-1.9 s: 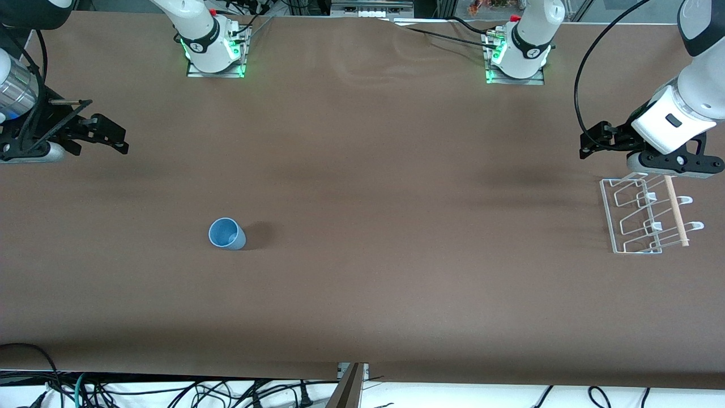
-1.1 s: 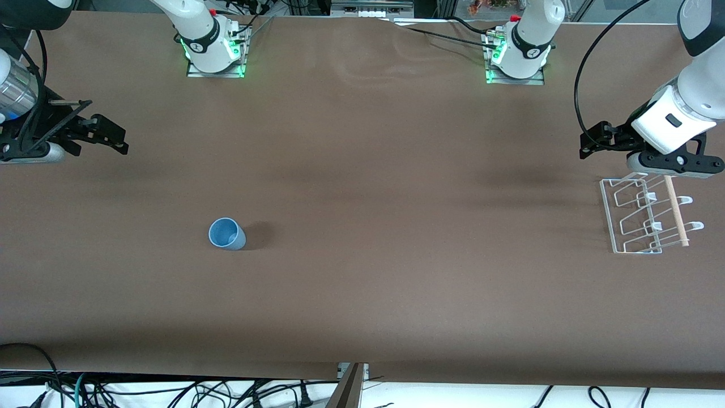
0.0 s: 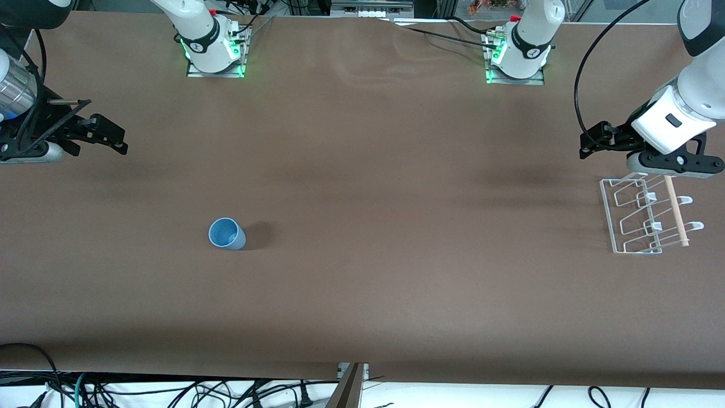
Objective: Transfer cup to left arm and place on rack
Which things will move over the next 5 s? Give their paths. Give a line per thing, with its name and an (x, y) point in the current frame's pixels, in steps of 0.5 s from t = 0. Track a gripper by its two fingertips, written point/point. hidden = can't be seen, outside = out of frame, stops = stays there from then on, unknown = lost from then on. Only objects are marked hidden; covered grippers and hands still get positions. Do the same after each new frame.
blue cup: (227, 233) (227, 233) (227, 233) (227, 233) (227, 233) (227, 233) (227, 235) (252, 235) (324, 223) (401, 195) (432, 177)
robot's left gripper: (582, 155)/(625, 159) (582, 155)/(625, 159) (582, 155)/(625, 159) (582, 155)/(625, 159) (582, 155)/(625, 159) (582, 155)/(625, 159) (582, 155)/(625, 159) (582, 155)/(625, 159) (574, 151)/(615, 156) (539, 137)/(568, 158) (496, 146)/(504, 180)
robot's right gripper: (80, 152)/(124, 151) (81, 153)/(124, 152) (106, 169)/(146, 167) (173, 217)/(207, 213) (181, 233)/(214, 230) (198, 239)/(224, 236) (215, 239)/(217, 239) (222, 245)/(224, 245) (304, 226)/(306, 226) (393, 192)/(395, 193) (427, 168)/(429, 169)

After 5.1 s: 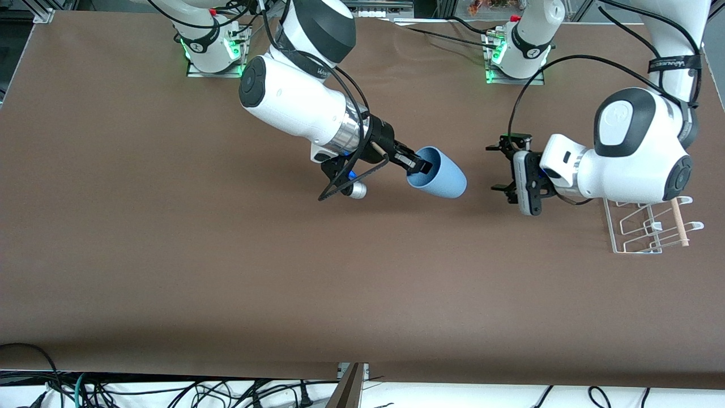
blue cup: (437, 173) (437, 173) (437, 173) (437, 173) (438, 169) (441, 167) (462, 162) (511, 153) hidden (682, 181) (695, 204)
robot's left gripper: (488, 149)/(493, 185) (475, 166)/(478, 207) (453, 170)/(457, 212) (442, 162)/(445, 205) (433, 161)/(433, 195) (436, 159)/(436, 193) (449, 149)/(447, 183) (510, 133)/(509, 168) (581, 137)/(587, 170) (656, 157)/(665, 190) (687, 189)/(702, 220)
robot's right gripper: (428, 168)/(429, 169) (427, 169)/(429, 170) (427, 169)/(429, 170) (427, 169)/(429, 170) (430, 166)/(431, 167) (428, 168)/(434, 172) (403, 161)/(425, 180) (315, 145)/(332, 168) (207, 120)/(230, 139) (143, 144)/(174, 160) (143, 145)/(180, 155)

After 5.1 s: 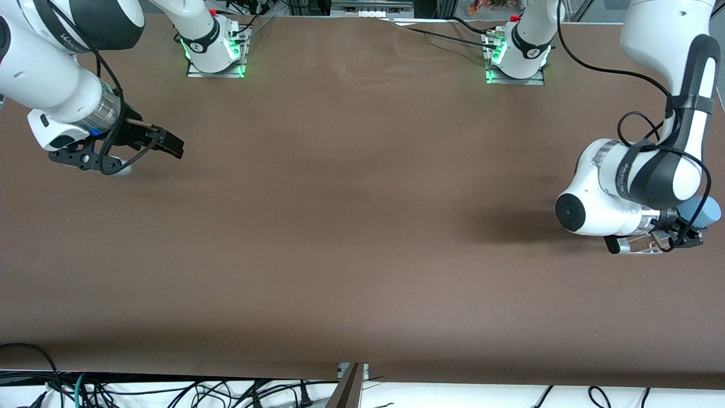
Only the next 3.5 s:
blue cup: (699, 212) (696, 218) (691, 217) (674, 219) (638, 234) stops
robot's left gripper: (688, 198)/(703, 228) (688, 210)/(704, 236) (684, 210)/(699, 235) (675, 205)/(692, 234) (671, 199)/(695, 228) (640, 192)/(680, 213) (606, 178)/(649, 191) (592, 172)/(637, 172)
robot's right gripper: (141, 147)/(179, 155) (94, 147)/(134, 150) (86, 146)/(127, 148) (87, 149)/(128, 149) (84, 150)/(126, 150) (85, 152)/(127, 151) (97, 152)/(141, 149) (96, 152)/(140, 149)

